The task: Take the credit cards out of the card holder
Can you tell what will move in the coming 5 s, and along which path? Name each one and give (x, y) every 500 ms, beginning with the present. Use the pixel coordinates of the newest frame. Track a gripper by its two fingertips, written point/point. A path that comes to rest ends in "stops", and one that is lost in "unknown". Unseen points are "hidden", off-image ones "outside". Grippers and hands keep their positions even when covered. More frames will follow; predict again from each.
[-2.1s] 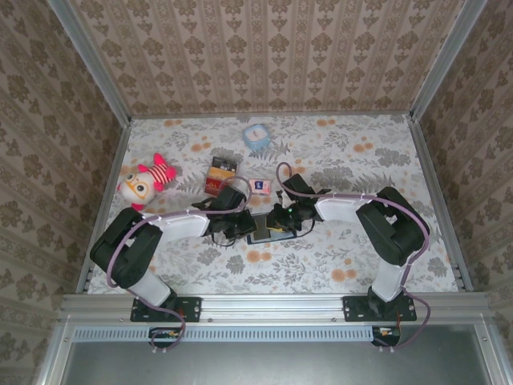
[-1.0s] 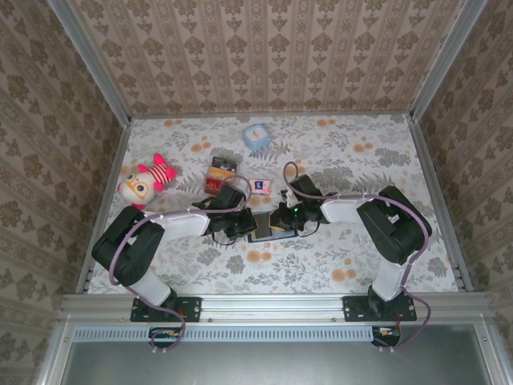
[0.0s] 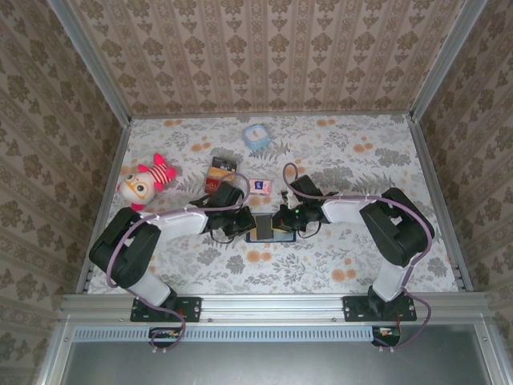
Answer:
black credit card: (265, 226) (265, 226) (264, 227) (265, 227) (266, 227) (266, 226) (266, 226) (270, 221) (277, 209) (270, 188) (264, 181)
robot's left gripper: (252, 227)/(253, 227) (254, 227)/(255, 227) (254, 227)/(254, 227) (252, 228)/(253, 227) (251, 225)/(253, 224) (255, 225)/(256, 224) (254, 226)/(255, 226) (253, 226)/(259, 224) (246, 212)/(261, 205) (258, 195)/(265, 188) (256, 182)/(256, 182)
robot's right gripper: (272, 227)/(273, 228) (271, 227)/(273, 228) (272, 227)/(273, 227) (274, 228)/(274, 228) (272, 227)/(276, 229) (270, 227)/(275, 229) (270, 227)/(273, 228) (278, 222)/(278, 222) (286, 208)/(286, 208) (278, 190)/(278, 190) (272, 182)/(272, 182)

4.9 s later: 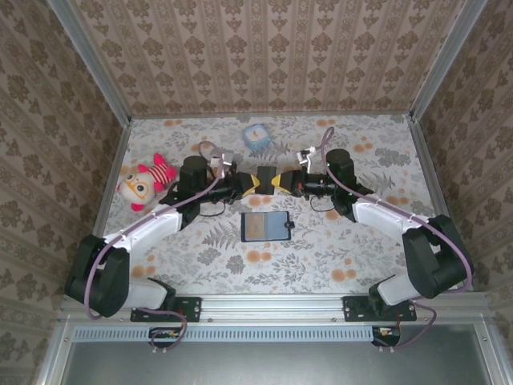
black credit card: (265, 180) (259, 183) (235, 177) (230, 167) hidden hidden hidden hidden hidden hidden hidden
robot's left gripper: (257, 184)/(259, 182) (253, 185)/(254, 184) (223, 178)/(223, 178) (224, 165)/(225, 165) (222, 159)/(223, 159) (223, 163)/(223, 163) (225, 164)/(225, 164) (224, 166)/(224, 166) (225, 169)/(228, 162) (226, 163)/(230, 154) (225, 161)/(233, 150)
robot's right gripper: (273, 182)/(273, 182) (271, 178)/(277, 185) (280, 183)/(297, 190) (283, 195)/(305, 198) (286, 198)/(310, 200) (286, 198)/(310, 200) (286, 200)/(310, 202) (286, 200)/(310, 202) (286, 201)/(310, 203) stops

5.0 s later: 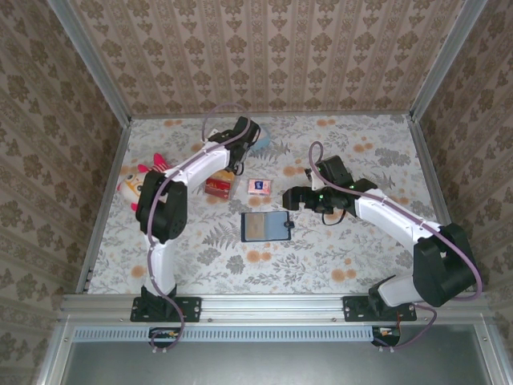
robot's left gripper: (224, 161)/(233, 150) (200, 179)/(221, 163) (180, 214)/(204, 197) (191, 217)/(215, 203) (217, 217)/(233, 208) (244, 224)/(253, 220) (248, 227)/(252, 224) (252, 226)/(256, 223) (256, 228)/(259, 226) (260, 224)/(265, 222) (272, 221)/(278, 218)
robot's right gripper: (285, 204)/(308, 206) (260, 220)/(281, 217) (253, 232)/(271, 228) (259, 231)/(275, 228) (263, 229)/(276, 228) (264, 229)/(275, 228) (265, 229)/(275, 228) (268, 228)/(273, 228) (267, 229)/(273, 229) (267, 222)/(278, 222) (283, 212)/(295, 214)

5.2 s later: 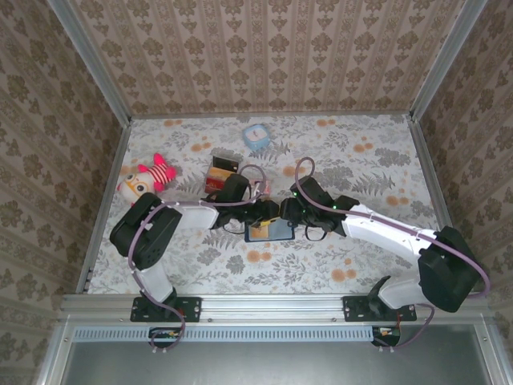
robot's left gripper: (274, 219)/(281, 215) (249, 213)/(258, 208) (245, 221)/(250, 218) (248, 223)/(251, 221) (248, 224)/(251, 222) stops
robot's right gripper: (285, 210)/(300, 213) (267, 220)/(278, 222) (267, 223)/(272, 224) (266, 222)/(270, 223) (265, 223)/(269, 223) (265, 223)/(269, 224) (265, 223)/(267, 224) (265, 223)/(267, 223) (264, 223)/(267, 224) (266, 222)/(266, 223) (272, 225)/(272, 225)

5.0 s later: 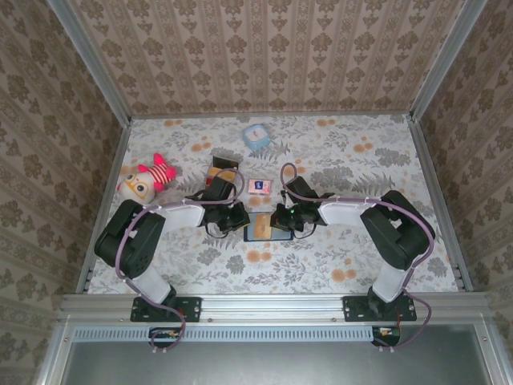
orange credit card: (263, 226) (262, 226) (265, 225) (276, 216) (273, 197) (263, 185) (257, 181) (250, 175) (240, 169) (227, 165) (223, 172)
robot's left gripper: (246, 223)/(247, 223) (245, 223)/(246, 223) (245, 223)/(246, 223) (240, 223)/(250, 221) (242, 203)/(259, 198) (250, 194)/(257, 191) (251, 187)/(252, 186) (246, 179)/(247, 179) (234, 178)/(237, 172) (192, 204)/(207, 185) (185, 216)/(201, 197)
robot's right gripper: (272, 225)/(272, 225) (267, 225)/(272, 227) (267, 225)/(268, 226) (284, 216)/(285, 216) (277, 195)/(277, 195) (267, 185)/(267, 185) (262, 183)/(262, 183) (251, 183)/(252, 185) (246, 175)/(246, 175) (234, 175)/(234, 175) (234, 176)/(234, 176)

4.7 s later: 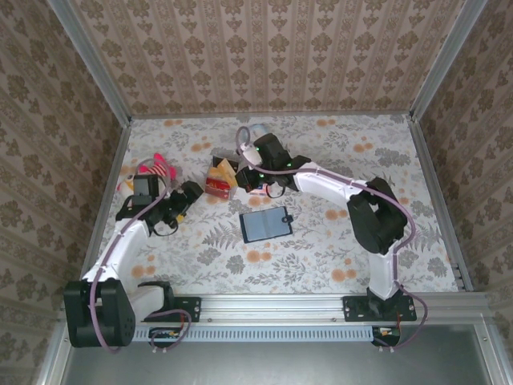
robot's left gripper: (185, 212)/(201, 193) (185, 219)/(201, 200) (185, 221)/(202, 202) (186, 220)/(202, 201) (188, 220)/(204, 201) (210, 221)/(226, 207) (236, 221)/(244, 217) (243, 224)/(250, 221) (245, 224)/(250, 222) (251, 223)/(251, 223) (260, 220)/(260, 220)
robot's right gripper: (236, 180)/(236, 180) (231, 174)/(231, 174) (233, 176)/(233, 175) (231, 175)/(233, 171) (238, 177)/(248, 169) (262, 211)/(276, 211) (266, 218)/(277, 220) (267, 220)/(277, 222) (268, 224)/(278, 225) stops

